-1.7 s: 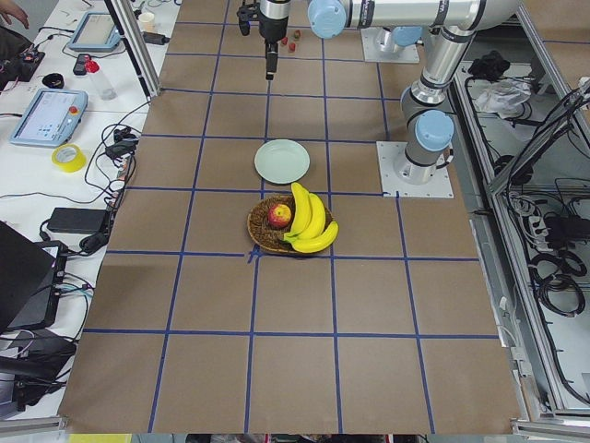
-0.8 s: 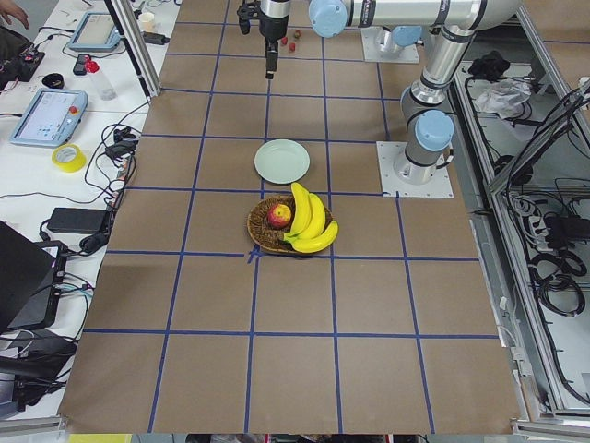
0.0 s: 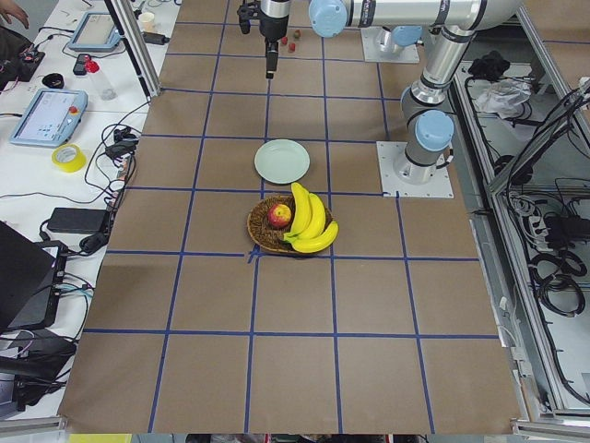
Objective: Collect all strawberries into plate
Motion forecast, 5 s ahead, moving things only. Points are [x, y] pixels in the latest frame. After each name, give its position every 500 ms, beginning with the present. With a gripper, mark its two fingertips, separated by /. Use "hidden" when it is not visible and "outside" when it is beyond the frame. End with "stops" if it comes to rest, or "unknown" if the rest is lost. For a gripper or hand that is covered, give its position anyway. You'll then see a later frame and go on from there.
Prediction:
red strawberry: [291, 47] [291, 47] [291, 47] [291, 47] [291, 47] [291, 47] [291, 47] [291, 47] [291, 56] [290, 72] [289, 89]
robot's left gripper: [269, 79]/[268, 60] [269, 81]/[268, 62] [269, 80]/[268, 61] [270, 80]/[269, 61] [271, 74]/[270, 55] [274, 72]/[273, 53] stops
robot's right gripper: outside outside outside [286, 4]/outside [286, 33]/[289, 21] [290, 50]/[293, 39] [292, 54]/[296, 43] [293, 53]/[295, 49] [288, 51]/[289, 47] [286, 69]/[288, 66] [290, 96]/[291, 93]

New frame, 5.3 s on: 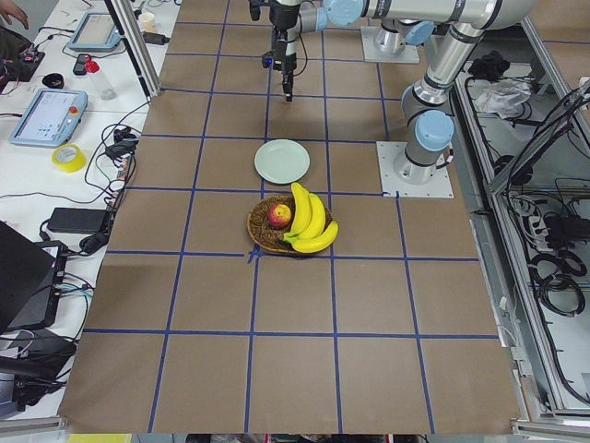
red strawberry: [289, 98] [287, 102] [285, 105] [285, 106] [285, 106] [285, 106] [285, 106] [286, 107] [284, 109] [274, 112] [276, 130]
robot's left gripper: [276, 70]/[275, 52] [276, 71]/[275, 53] [277, 76]/[277, 58] [268, 79]/[269, 61] [265, 96]/[265, 78] [273, 105]/[271, 89] [282, 112]/[281, 98] [285, 114]/[284, 104] [286, 114]/[286, 108] [275, 115]/[276, 110] [268, 139]/[268, 133]
robot's right gripper: [290, 103]/[291, 100] [284, 98]/[287, 90] [269, 66]/[271, 56] [273, 47]/[275, 36] [284, 48]/[284, 37] [286, 49]/[286, 43] [282, 47]/[283, 43] [278, 59]/[280, 54] [281, 68]/[283, 64] [285, 79]/[287, 75] [284, 97]/[287, 93]

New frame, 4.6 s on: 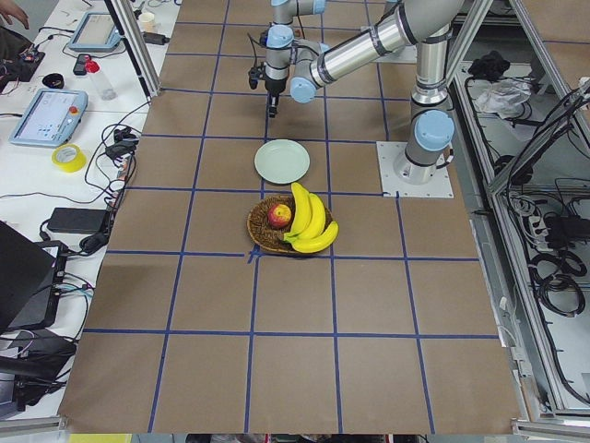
red strawberry: [273, 113] [276, 133] [279, 153] stops
red strawberry: hidden hidden hidden hidden [282, 99] [282, 99] [282, 99] [284, 100] [285, 102] [284, 104] [279, 125]
robot's left gripper: [273, 117]/[273, 112] [269, 144]/[270, 138] [280, 159]/[280, 152] [274, 156]/[275, 141] [276, 126]/[273, 107] [285, 108]/[280, 92] [287, 108]/[281, 93] [287, 110]/[282, 96] [285, 108]/[282, 99] [284, 107]/[282, 100] [276, 118]/[275, 111]
robot's right gripper: [286, 81]/[288, 78] [284, 100]/[287, 96] [281, 104]/[286, 95] [276, 75]/[279, 63] [284, 49]/[286, 37] [293, 37]/[294, 26] [297, 42]/[297, 32] [298, 42]/[298, 38] [291, 48]/[292, 43] [291, 66]/[293, 62] [293, 82]/[296, 79]

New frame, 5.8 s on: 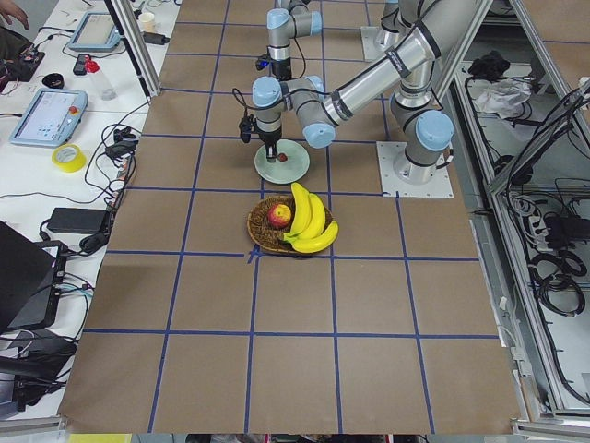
red strawberry: hidden hidden hidden [290, 107] [290, 107] [287, 106] [283, 105] [279, 119] [275, 134] [271, 149] [270, 152]
robot's left gripper: [273, 161]/[273, 153] [273, 166]/[273, 152] [273, 139]/[272, 120] [286, 110]/[279, 94] [291, 112]/[284, 98] [293, 112]/[288, 103] [285, 110]/[283, 104] [270, 130]/[270, 124] [273, 151]/[274, 144] [273, 154]/[274, 144] [269, 127]/[271, 112]
robot's right gripper: [283, 107]/[288, 102] [274, 87]/[279, 77] [267, 33]/[270, 22] outside outside outside stops

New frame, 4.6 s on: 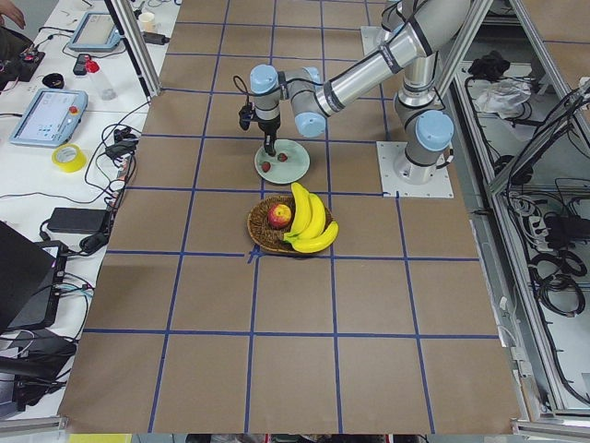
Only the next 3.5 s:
robot's left gripper: [272, 153]/[273, 141] [269, 118]/[271, 102] [275, 65]/[278, 50] [269, 53]/[271, 37] stops

